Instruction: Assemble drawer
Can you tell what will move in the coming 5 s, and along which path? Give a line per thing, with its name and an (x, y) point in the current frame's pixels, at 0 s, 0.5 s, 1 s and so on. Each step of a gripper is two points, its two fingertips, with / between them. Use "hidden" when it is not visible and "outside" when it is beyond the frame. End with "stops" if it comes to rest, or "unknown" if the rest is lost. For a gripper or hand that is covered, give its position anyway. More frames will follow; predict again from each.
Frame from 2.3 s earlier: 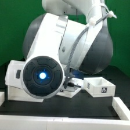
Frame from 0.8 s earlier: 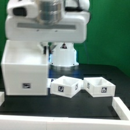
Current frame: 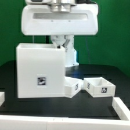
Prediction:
large white drawer housing: (41, 70) (61, 76) (77, 82) (87, 85) (90, 87) (96, 90) (107, 93) (108, 94) (108, 96) (109, 97) (108, 98)
gripper: (60, 52)/(62, 52) (79, 57)/(81, 57) (84, 64)/(85, 64) (99, 67)/(100, 68) (95, 69)/(96, 69) (93, 71)/(94, 71) (96, 74)/(95, 73) (94, 73)/(94, 73) (93, 75)/(93, 75) (93, 78)/(93, 77) (94, 78)/(93, 77)

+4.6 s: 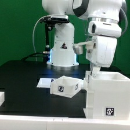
gripper: (94, 78)/(94, 77) (95, 79)/(92, 77) (97, 74)/(92, 70) (90, 61)/(88, 60) (73, 64)/(73, 62) (71, 66)/(73, 64) (64, 72)/(70, 69) (65, 72)/(71, 69) (65, 79)/(72, 75) (66, 87)/(73, 82) (67, 86)/(71, 84)

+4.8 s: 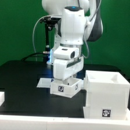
small white drawer with knob: (66, 87) (62, 87) (57, 87) (60, 89) (68, 97) (69, 102) (70, 102) (72, 103) (74, 103) (73, 105) (72, 106)
gripper: (67, 87)/(72, 83) (69, 85)/(69, 85) (60, 83)/(60, 83) (59, 83)/(59, 83) (67, 91)/(67, 91) (66, 95)/(66, 94) (69, 100)/(69, 99) (67, 98)/(67, 98) (71, 97)/(71, 96) (71, 99)/(71, 98) (71, 100)/(71, 99)

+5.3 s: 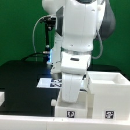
small white drawer with knob: (71, 106) (69, 106) (75, 106) (75, 108) (75, 108) (75, 108) (77, 108) (74, 109) (51, 109) (45, 109) (41, 109)
gripper: (71, 100)/(71, 99) (64, 100)/(64, 100) (72, 101)/(72, 100) (73, 103)/(73, 103) (73, 104)/(73, 103) (72, 104)/(72, 103) (74, 104)/(74, 103) (74, 104)/(74, 103) (51, 105)/(52, 105) (43, 107)/(44, 102) (34, 110)/(37, 99)

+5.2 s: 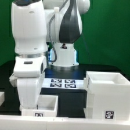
small white drawer with knob: (40, 109) (36, 109) (36, 109) (36, 109) (51, 105) (66, 106) (74, 106) (76, 107) stops
gripper: (33, 110)/(37, 99) (30, 110)/(34, 100) (31, 110)/(35, 100) (33, 106)/(33, 104) (50, 102)/(50, 101) (56, 103)/(56, 102) (66, 103)/(66, 102) (67, 103)/(67, 103) (67, 105)/(67, 105) (67, 105)/(67, 104) (67, 104)/(67, 103)

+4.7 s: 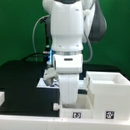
small white drawer with knob: (76, 108) (76, 107) (81, 108) (83, 109) (85, 109) (85, 109) (85, 109) (85, 109) (86, 109) (86, 108) (89, 109)
gripper: (67, 105)/(67, 104) (67, 103)/(67, 103) (72, 104)/(72, 104) (75, 106)/(75, 105) (75, 109)/(74, 101) (82, 95)/(80, 84) (68, 103)/(67, 92) (57, 106)/(57, 94) (63, 115)/(64, 101) (65, 111)/(68, 97) (68, 113)/(68, 100)

